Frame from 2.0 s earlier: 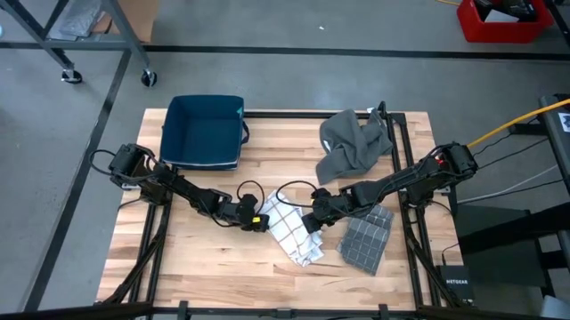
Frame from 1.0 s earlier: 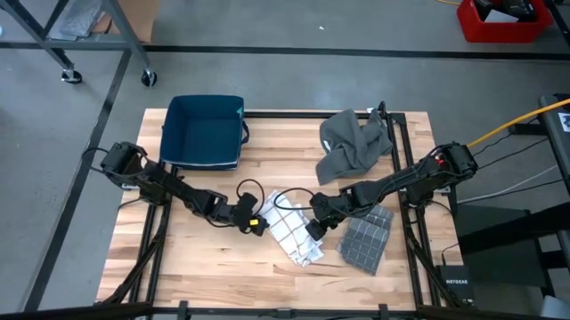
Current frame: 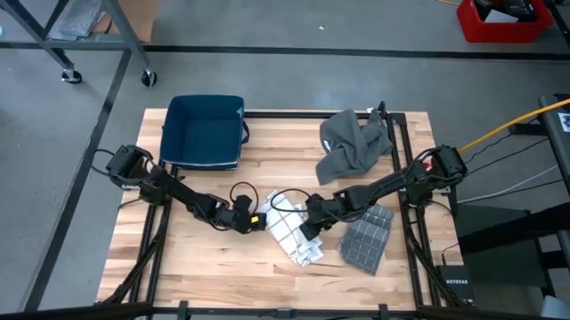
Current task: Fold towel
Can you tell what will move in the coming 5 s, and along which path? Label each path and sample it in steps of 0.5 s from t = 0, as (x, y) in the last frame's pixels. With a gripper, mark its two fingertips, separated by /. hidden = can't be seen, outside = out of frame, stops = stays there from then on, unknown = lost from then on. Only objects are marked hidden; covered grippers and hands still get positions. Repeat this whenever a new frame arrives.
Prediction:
white checked towel: (290, 228) (291, 230) (289, 231) (291, 234) (294, 237) (298, 237) (302, 237) (316, 245) (330, 250) (342, 245) (354, 242)
robot's left gripper: (261, 225)/(267, 225) (266, 221)/(271, 222) (269, 218)/(270, 218) (284, 222)/(284, 222) (293, 225)/(293, 225) (292, 230)/(292, 230) (302, 242)/(302, 242) (320, 249)/(320, 249) (331, 255)/(331, 255) (326, 261)/(326, 261) (349, 253)/(349, 253)
robot's right gripper: (305, 232)/(313, 227) (298, 238)/(306, 233) (298, 240)/(301, 239) (292, 246)/(294, 246) (296, 241)/(297, 241) (296, 239)/(297, 239) (303, 246)/(304, 246) (315, 252)/(316, 252) (324, 259)/(325, 259) (339, 258)/(341, 258) (352, 260)/(353, 260)

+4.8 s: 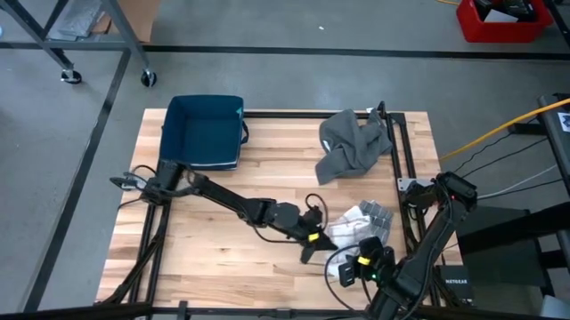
white checked towel: (349, 242) (361, 242) (367, 240) (366, 236) stops
robot's left gripper: (336, 249)/(336, 249) (359, 257)/(359, 257) (358, 235)/(358, 235) (355, 215)/(355, 215) (354, 202)/(356, 207) (353, 195)/(358, 200) (359, 197)/(360, 203) (361, 188)/(360, 197) (358, 207)/(356, 217) (354, 216)/(352, 227) (350, 223)/(347, 234)
robot's right gripper: (348, 256)/(349, 256) (360, 264)/(361, 264) (369, 254)/(370, 253) (368, 247)/(369, 246) (368, 248)/(369, 247) (364, 250)/(375, 244) (369, 245)/(382, 238) (364, 240)/(376, 232) (359, 251)/(370, 241) stops

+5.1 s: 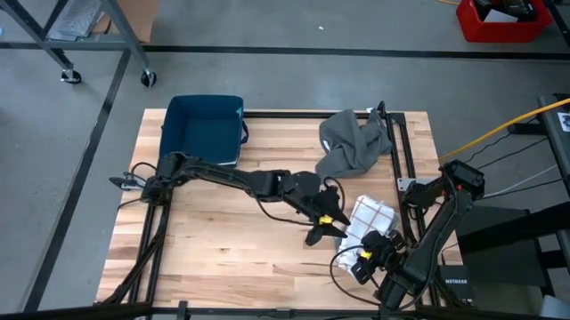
robot's left gripper: (348, 222)/(345, 234) (301, 207)/(298, 220) (266, 204)/(264, 219) (219, 191)/(220, 205) (220, 197)/(225, 207) (229, 197)/(235, 206) (231, 198)/(237, 207) (236, 202)/(242, 212) stops
robot's right gripper: (358, 254)/(368, 245) (351, 264)/(361, 255) (350, 267)/(360, 258) (335, 252)/(344, 242) (328, 253)/(336, 241) (320, 261)/(328, 250) (348, 238)/(353, 233) (370, 224)/(371, 223) (368, 222)/(368, 222) (372, 209)/(372, 209) (367, 211)/(367, 211)

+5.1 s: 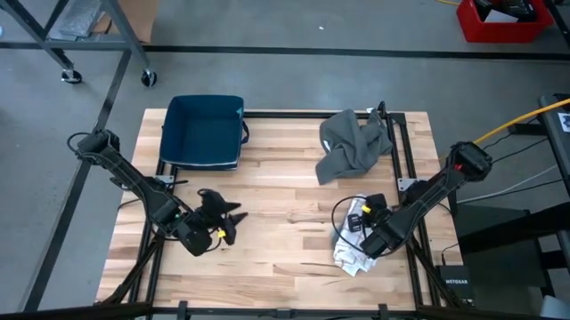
robot's left gripper: (242, 205)/(248, 213) (290, 225)/(293, 235) (341, 231)/(343, 239) (342, 228)/(346, 237) (338, 240)/(340, 247) (332, 256)/(333, 264) (324, 249)/(324, 258) (301, 223)/(300, 233) (269, 186)/(270, 195) (268, 180)/(269, 189) (268, 180)/(270, 189)
robot's right gripper: (365, 212)/(365, 212) (354, 216)/(355, 216) (349, 221)/(350, 220) (352, 221)/(352, 221) (350, 222)/(350, 222) (345, 220)/(345, 220) (341, 206)/(342, 206) (342, 205)/(344, 204) (330, 193)/(341, 185) (321, 177)/(327, 164) (325, 184)/(326, 171)

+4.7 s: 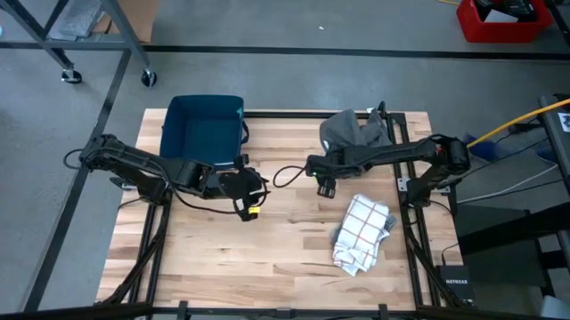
plain gray towel: (352, 146) (352, 146) (352, 146) (352, 146) (352, 146) (344, 154) (327, 169) (318, 184) (315, 187) stops
robot's left gripper: (268, 180)/(270, 189) (268, 180)/(270, 189) (268, 180)/(270, 189) (268, 180)/(270, 189) (268, 180)/(270, 189) (268, 181)/(270, 190) (263, 180)/(265, 189) (262, 187)/(262, 197) (248, 181)/(249, 189) (255, 181)/(257, 194) (265, 186)/(268, 198)
robot's right gripper: (323, 178)/(327, 165) (325, 187)/(326, 174) (322, 183)/(324, 171) (320, 179)/(322, 168) (321, 179)/(321, 178) (316, 193)/(316, 193) (318, 185)/(318, 185) (311, 164)/(312, 164) (311, 180)/(311, 180) (315, 201)/(315, 201) (324, 225)/(324, 225)

